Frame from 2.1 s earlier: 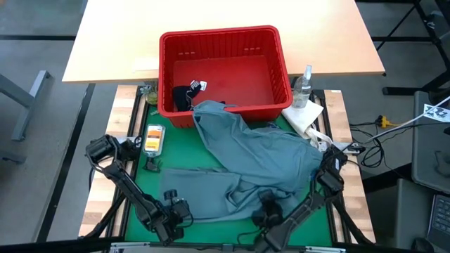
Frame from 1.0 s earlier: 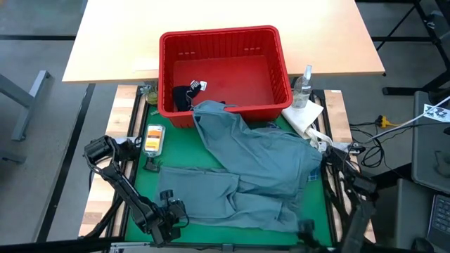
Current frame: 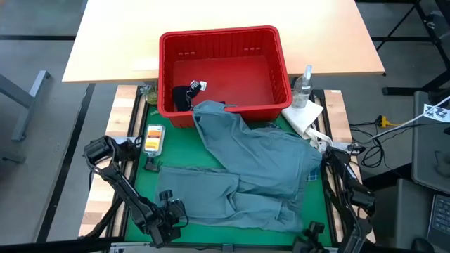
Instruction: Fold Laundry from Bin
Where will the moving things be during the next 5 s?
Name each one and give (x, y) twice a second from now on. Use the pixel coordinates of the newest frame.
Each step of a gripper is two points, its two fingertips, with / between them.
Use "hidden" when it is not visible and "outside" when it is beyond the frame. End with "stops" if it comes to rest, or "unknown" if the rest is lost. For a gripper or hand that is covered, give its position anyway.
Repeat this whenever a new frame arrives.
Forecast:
teal trousers: (245, 175) (245, 175) (245, 176) (247, 181) (247, 186) stops
left gripper: (175, 217)/(178, 216) (175, 217)/(178, 216) (175, 217)/(178, 216) (175, 218)/(177, 218) (173, 221)/(176, 220) (169, 222)/(174, 221) (163, 222)/(172, 219) (157, 220)/(168, 215) (148, 219)/(159, 211) (147, 224)/(156, 213) (149, 215)/(157, 204)
right gripper: (292, 236)/(302, 242) (288, 237)/(297, 241) (290, 237)/(294, 239) (302, 246)/(305, 247) (304, 251)/(307, 252) outside outside outside outside (278, 245)/(284, 244) (272, 245)/(276, 244)

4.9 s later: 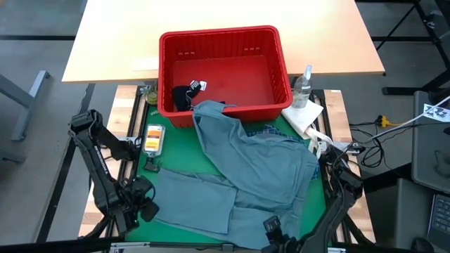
teal trousers: (244, 186) (244, 186) (244, 186) (244, 186) (244, 186) (242, 185) (239, 184) (238, 183) (245, 182) (251, 180) (253, 180)
left gripper: (148, 217)/(156, 206) (153, 208)/(161, 196) (154, 204)/(161, 192) (153, 202)/(159, 192) (154, 197)/(156, 195) (150, 196)/(152, 193) (144, 194)/(146, 191) (151, 196)/(153, 193) (190, 206)/(192, 203) (237, 218)/(239, 216) (260, 231)/(262, 229)
right gripper: (272, 245)/(276, 244) (273, 246)/(276, 245) (273, 246)/(276, 245) (273, 246)/(276, 245) (273, 246)/(276, 245) (273, 246)/(276, 245) (273, 246)/(276, 245) (274, 246)/(276, 244) (275, 245)/(278, 244) (282, 245)/(285, 243) (287, 244)/(290, 242)

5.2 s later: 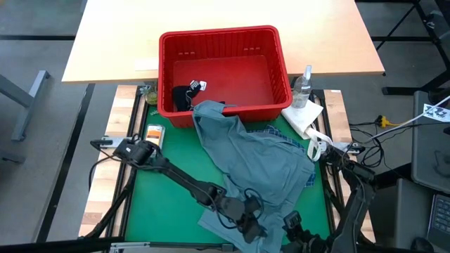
left gripper: (265, 236)/(266, 234) (268, 232)/(269, 230) (267, 237)/(269, 234) (266, 238)/(268, 231) (257, 239)/(260, 229) (244, 242)/(249, 233) (238, 247)/(244, 240) stops
right gripper: (288, 243)/(290, 242) (288, 243)/(290, 242) (289, 244)/(292, 243) (296, 249)/(300, 249) (292, 249)/(298, 252) (283, 243)/(285, 251) (279, 239)/(278, 250) (277, 242)/(276, 251) (269, 245)/(271, 249) (274, 246)/(275, 248) (280, 249)/(282, 251)

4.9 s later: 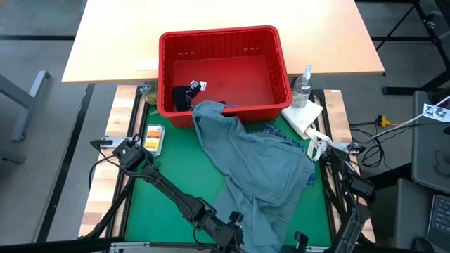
left gripper: (240, 245)/(243, 242) (239, 245)/(242, 242) (232, 241)/(235, 240) (226, 239)/(229, 238) (223, 239)/(226, 238) (223, 239)/(226, 238) (223, 239)/(226, 238) (223, 239)/(226, 238) (223, 239)/(226, 238) (223, 238)/(226, 237) (228, 233)/(230, 232)
right gripper: (281, 249)/(282, 252) (278, 248)/(280, 250) (280, 248)/(282, 251) (277, 248)/(281, 252) (265, 248)/(272, 252) (257, 246)/(264, 252) (258, 242)/(263, 250) (259, 239)/(262, 246) (267, 234)/(269, 236) (279, 222)/(281, 225) (281, 221)/(283, 224)

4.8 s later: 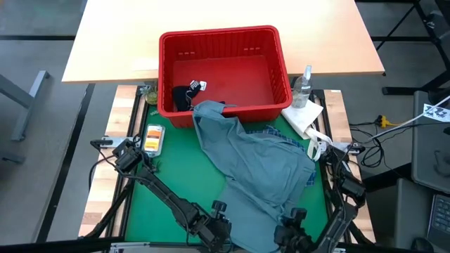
left gripper: (224, 237)/(227, 235) (233, 226)/(236, 226) (240, 205)/(243, 204) (245, 196)/(247, 195) (237, 208)/(240, 207) (229, 220)/(232, 219) (221, 231)/(224, 231) (215, 234)/(218, 234) (212, 240)/(215, 239) (207, 221)/(211, 220) (198, 185)/(204, 182)
right gripper: (281, 220)/(283, 223) (281, 223)/(284, 226) (278, 219)/(281, 221) (270, 220)/(274, 222) (272, 223)/(275, 225) (274, 227)/(277, 228) (276, 230)/(279, 231) (266, 240)/(269, 241) (269, 243)/(273, 244) (266, 237)/(270, 237) (255, 223)/(260, 222)

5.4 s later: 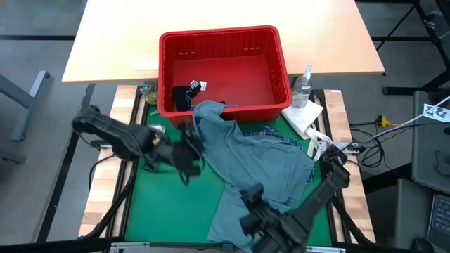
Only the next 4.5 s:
left gripper: (191, 156)/(198, 153) (194, 138)/(201, 133) (198, 121)/(205, 114) (204, 126)/(209, 119) (209, 124)/(211, 122) (209, 124)/(211, 122) (209, 124)/(211, 122) (200, 129)/(202, 126) (197, 131)/(199, 129) (197, 131)/(199, 129)
right gripper: (247, 213)/(252, 211) (240, 197)/(244, 195) (233, 181)/(237, 179) (233, 181)/(237, 179) (233, 181)/(237, 179) (231, 165)/(237, 165) (230, 150)/(238, 151) (219, 133)/(226, 138) (219, 131)/(226, 138) (220, 135)/(223, 137)

